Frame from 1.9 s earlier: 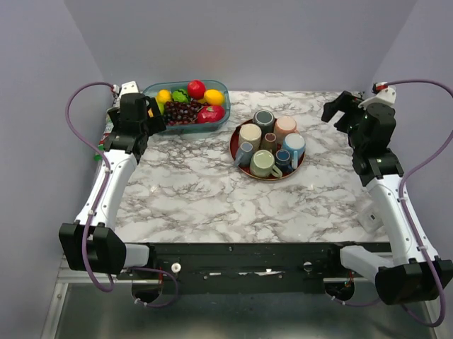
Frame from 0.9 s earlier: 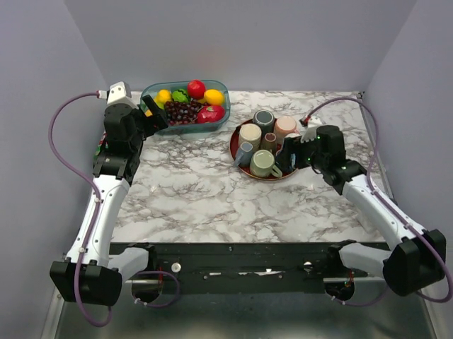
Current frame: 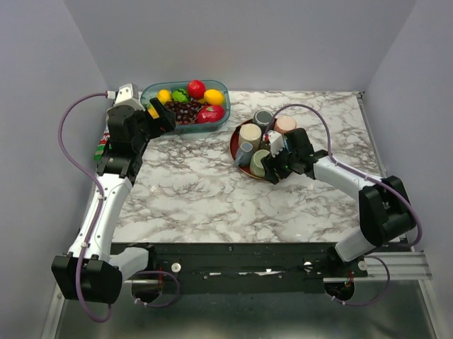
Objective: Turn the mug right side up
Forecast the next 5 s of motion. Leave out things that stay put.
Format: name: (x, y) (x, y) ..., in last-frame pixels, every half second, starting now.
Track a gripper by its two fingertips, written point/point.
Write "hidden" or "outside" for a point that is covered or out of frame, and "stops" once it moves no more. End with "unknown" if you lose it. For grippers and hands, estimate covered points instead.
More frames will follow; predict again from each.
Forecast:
light green mug: (264, 164) (263, 164) (261, 163) (263, 158) (269, 142) (253, 90) (244, 79) (239, 78) (240, 81) (210, 90) (181, 132)
robot's left gripper: (152, 120)/(174, 113) (152, 121)/(174, 114) (152, 121)/(174, 115) (153, 121)/(175, 115) (160, 118)/(181, 113) (205, 116)/(219, 118) (234, 108)/(241, 113) (240, 101)/(241, 103) (241, 103)/(241, 103) (216, 108)/(218, 108) (175, 154)/(178, 154)
robot's right gripper: (265, 178)/(276, 168) (271, 173)/(276, 168) (273, 168)/(273, 167) (276, 164)/(276, 163) (279, 151)/(279, 150) (258, 107)/(258, 107) (247, 97)/(247, 97) (240, 99)/(241, 99) (242, 100)/(242, 100) (247, 106)/(261, 107) (255, 118)/(275, 120)

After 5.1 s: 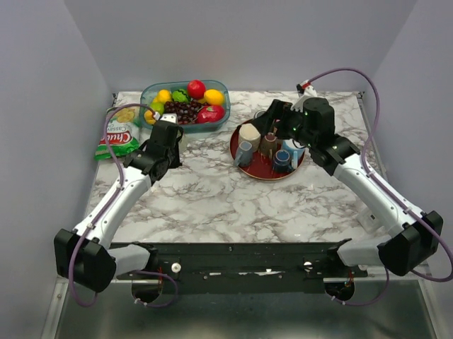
light green mug: (175, 142) (159, 156) hidden hidden (159, 159) stops
robot's left gripper: (172, 158)/(175, 158) (162, 172)/(164, 171) (160, 173)/(163, 173) (149, 173)/(168, 170) (141, 142)/(163, 135) (156, 123)/(179, 118) (161, 126)/(183, 122) (162, 131)/(184, 127) (163, 134)/(184, 130) (163, 137)/(185, 132) (164, 139)/(185, 134)
robot's right gripper: (254, 121)/(274, 123) (251, 129)/(272, 131) (249, 131)/(270, 133) (251, 134)/(272, 137) (248, 139)/(268, 142) (234, 152)/(254, 153) (233, 143)/(251, 145) (239, 148)/(261, 149) (239, 150)/(262, 150) (239, 156)/(261, 156) (247, 160)/(264, 160)

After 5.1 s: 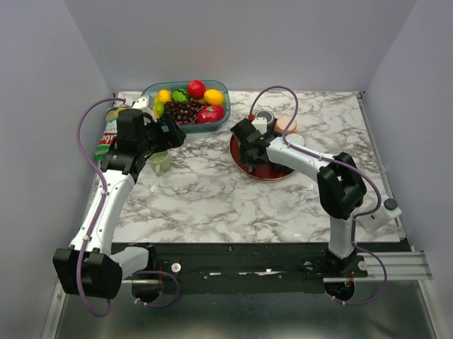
gray-blue patterned mug: (251, 157) (252, 157) (252, 153) (249, 144) (244, 129) (223, 74) (210, 68) (210, 68) (207, 83) (188, 123) hidden
robot's left gripper: (164, 139)/(185, 134) (164, 140)/(185, 136) (164, 141)/(185, 137) (164, 141)/(185, 137) (172, 135)/(192, 131) (199, 99)/(207, 99) (215, 86)/(216, 87) (215, 83)/(215, 83) (210, 97)/(210, 97) (187, 139)/(187, 139) (181, 163)/(181, 163)
robot's right gripper: (247, 160)/(264, 160) (252, 159)/(256, 159) (251, 161)/(257, 161) (253, 160)/(253, 160) (250, 129)/(250, 129) (230, 83)/(230, 83) (217, 81)/(217, 81) (216, 81)/(216, 81) (223, 103)/(241, 103) (251, 116)/(275, 120) (251, 130)/(274, 133)

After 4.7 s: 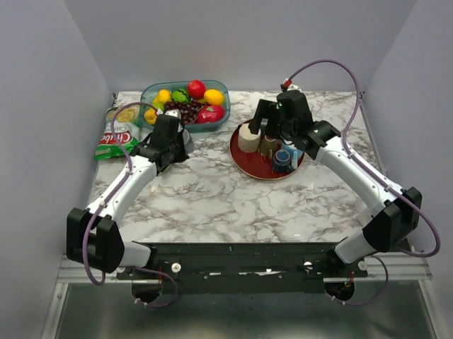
dark blue mug: (282, 160) (282, 160) (282, 160) (282, 160) (282, 160) hidden hidden (277, 159) stops
robot's left gripper: (184, 154)/(184, 154) (182, 168)/(182, 168) (179, 164)/(186, 164) (172, 155)/(191, 154) (174, 141)/(197, 138) (179, 140)/(201, 138) (180, 142)/(202, 140) stops
robot's right gripper: (250, 125)/(274, 129) (252, 131)/(275, 135) (254, 132)/(277, 137) (267, 151)/(291, 153) (276, 170)/(299, 166) (271, 165)/(290, 159) (272, 169)/(288, 164) (275, 170)/(281, 169) (274, 170)/(284, 167) (272, 165)/(281, 162) (273, 165)/(278, 164)

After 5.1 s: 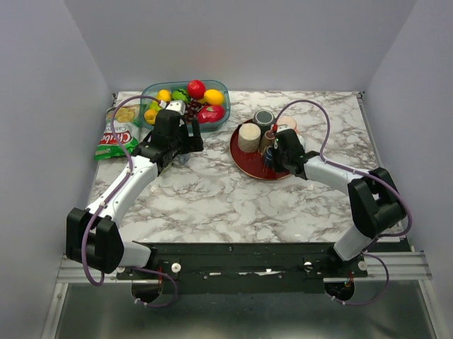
dark blue mug: (274, 157) (274, 153) (268, 128) (251, 97) (242, 82) (241, 80) (241, 78) (239, 76) (241, 75) (229, 92) (214, 130)
robot's left gripper: (180, 144)/(202, 142) (181, 144)/(203, 142) (201, 134)/(220, 134) (228, 100)/(236, 103) (232, 93)/(236, 97) (230, 92)/(236, 93) (227, 91)/(232, 92) (234, 91)/(236, 91) (238, 91)/(238, 91) (230, 100)/(232, 99) (208, 141)/(210, 141)
robot's right gripper: (275, 165)/(276, 165) (278, 164)/(278, 164) (269, 132)/(269, 132) (250, 96)/(250, 96) (245, 96)/(245, 96) (245, 95)/(245, 95) (244, 93)/(244, 93) (241, 92)/(241, 92) (241, 91)/(241, 91) (238, 108)/(249, 109) (254, 124)/(271, 130)

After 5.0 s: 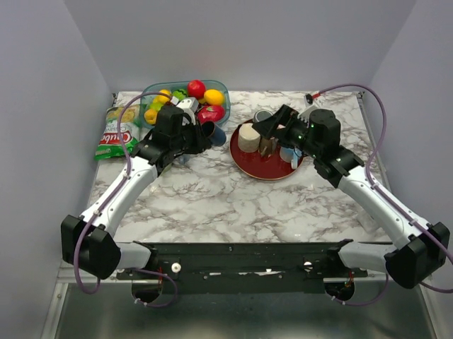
dark blue mug: (213, 134) hidden hidden hidden hidden (205, 150) stops
light blue and white mug: (293, 148) hidden hidden hidden hidden (293, 148) (293, 148) (291, 148) (294, 136) (275, 97) (262, 74)
robot's left gripper: (207, 143)/(210, 143) (207, 162)/(209, 162) (201, 164)/(204, 164) (199, 159)/(205, 160) (191, 152)/(210, 154) (198, 132)/(221, 134) (203, 133)/(225, 136) (204, 135)/(226, 139) (209, 137)/(230, 141) (233, 115)/(248, 118) (252, 96)/(255, 96)
robot's right gripper: (254, 125)/(270, 132) (252, 140)/(270, 146) (257, 150)/(276, 156) (260, 147)/(280, 154) (273, 148)/(295, 153) (283, 155)/(304, 159) (287, 159)/(298, 160) (292, 157)/(292, 157) (296, 144)/(296, 144) (277, 109)/(277, 109) (266, 85)/(266, 85)

